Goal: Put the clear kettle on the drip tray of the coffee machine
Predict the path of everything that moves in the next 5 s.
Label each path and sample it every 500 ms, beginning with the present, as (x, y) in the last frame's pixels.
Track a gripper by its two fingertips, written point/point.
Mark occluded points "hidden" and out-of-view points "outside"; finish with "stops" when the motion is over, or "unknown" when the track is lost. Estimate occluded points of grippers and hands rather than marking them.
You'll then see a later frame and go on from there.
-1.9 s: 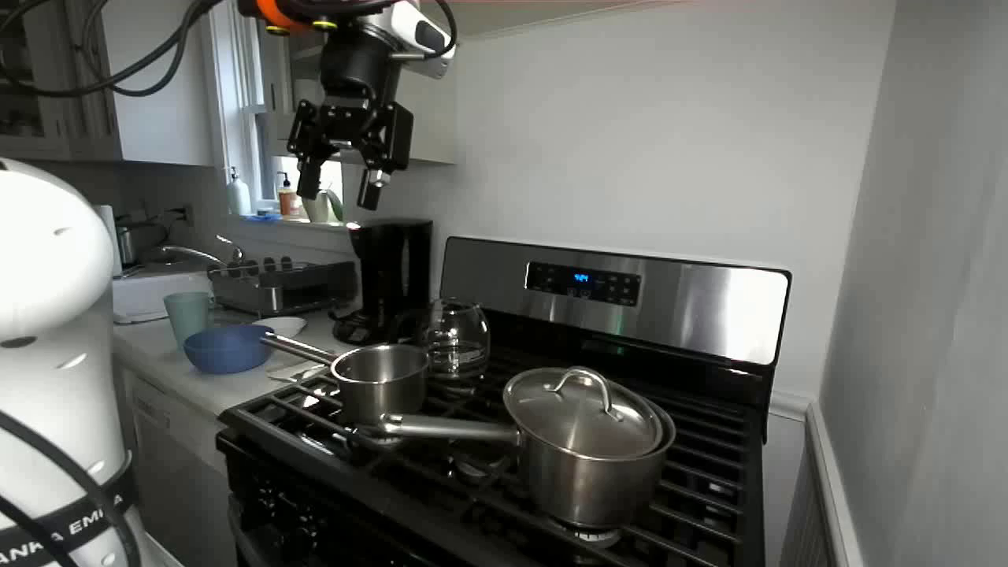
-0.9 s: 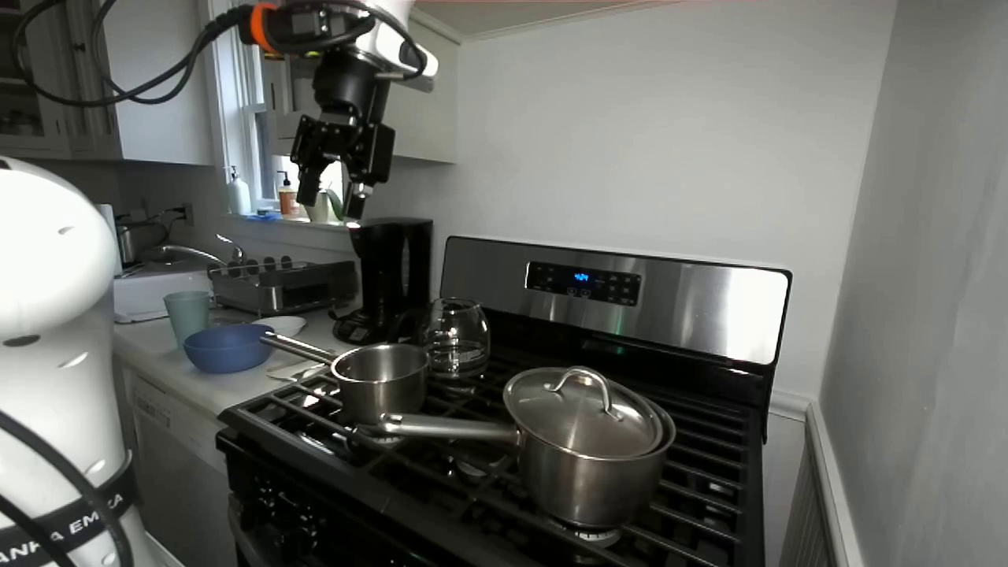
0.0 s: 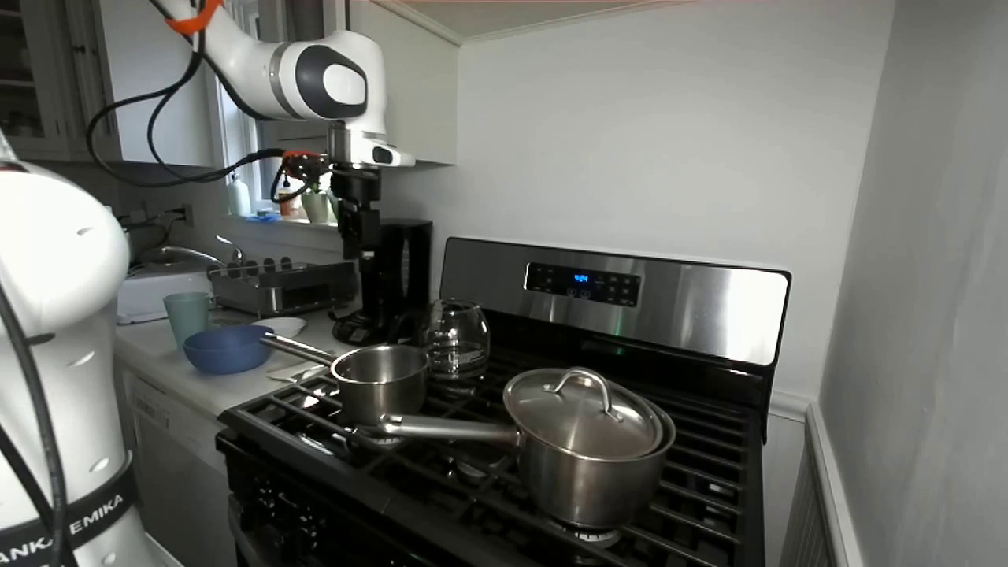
clear glass kettle: (452, 339) (452, 339) (452, 339) (452, 339) (452, 339) (452, 339) (452, 339) (453, 337) (449, 334) (442, 330) (417, 317)
gripper: (365, 271)/(350, 260) (400, 284)/(391, 271) (412, 296)/(404, 285) (412, 300)/(403, 288) (414, 314)/(405, 301) (414, 323)/(409, 313) (418, 328)/(414, 319) (420, 328)/(416, 320) (419, 328)/(417, 322) (412, 324)/(409, 319) (402, 310)/(398, 307)

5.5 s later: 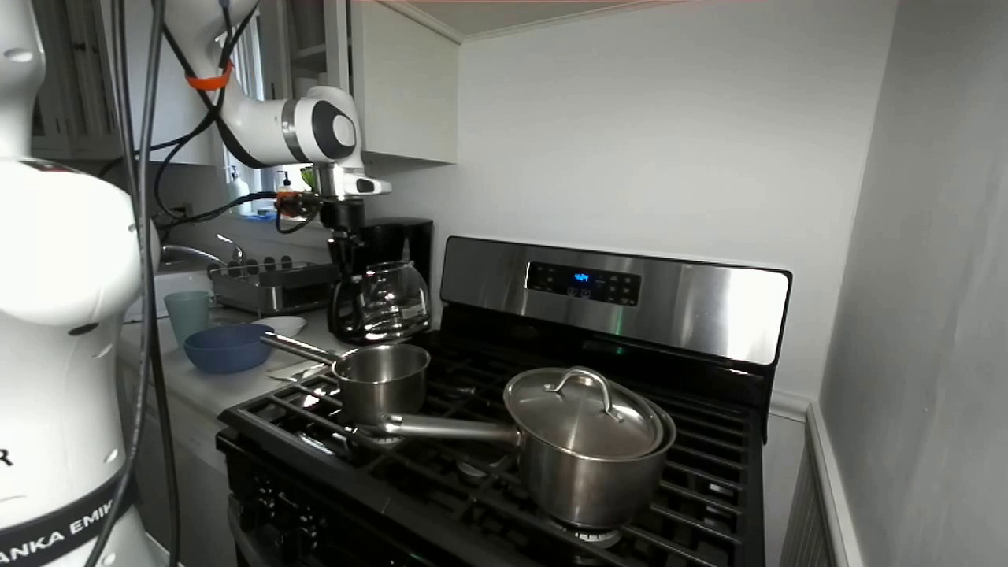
clear glass kettle: (386, 301) (359, 297) (350, 296) (343, 307) (342, 309) (338, 305) (345, 300) (344, 294) (349, 293) (356, 294) (362, 294)
gripper: (357, 294)/(351, 292) (335, 287)/(324, 287) (331, 286)/(318, 285) (328, 294)/(314, 294) (327, 302)/(314, 301) (325, 297)/(313, 295) (335, 294)/(324, 292) (331, 291)/(321, 289) (333, 291)/(323, 288) (339, 291)/(330, 289) (343, 292)/(335, 290)

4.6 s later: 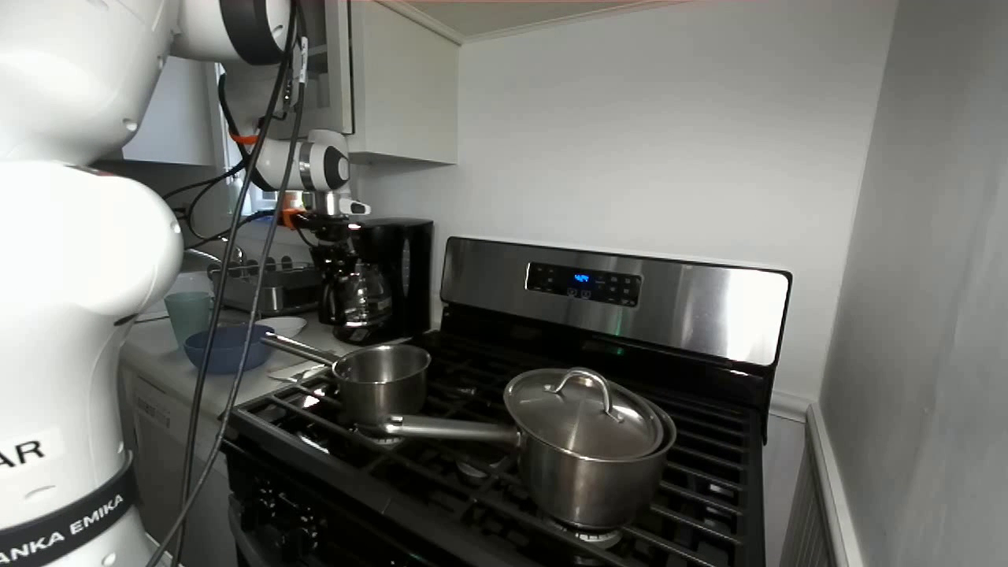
clear glass kettle: (358, 294) (362, 294) (364, 294) (366, 294) (376, 294) (379, 294) (383, 293) stops
gripper: (341, 291)/(332, 289) (344, 292)/(335, 290) (350, 291)/(334, 288) (359, 287)/(335, 282) (370, 287)/(346, 281) (374, 284)/(349, 279) (382, 280)/(356, 276) (382, 280)/(356, 276) (388, 285)/(362, 279) (387, 287)/(361, 280) (378, 281)/(354, 274)

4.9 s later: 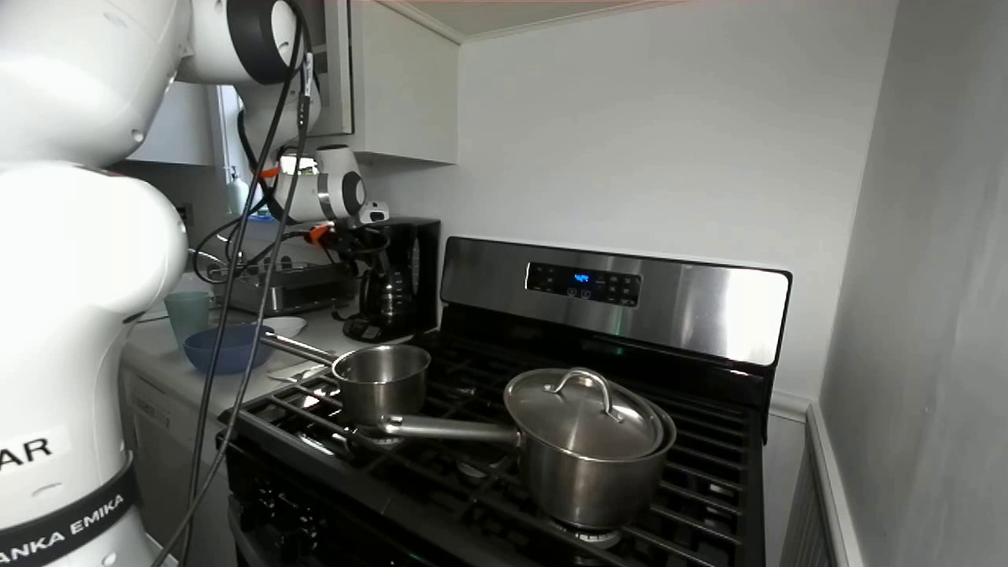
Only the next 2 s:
gripper: (381, 283)/(356, 276) (362, 288)/(338, 282) (356, 285)/(331, 277) (327, 218)/(299, 214) (309, 195)/(279, 194)

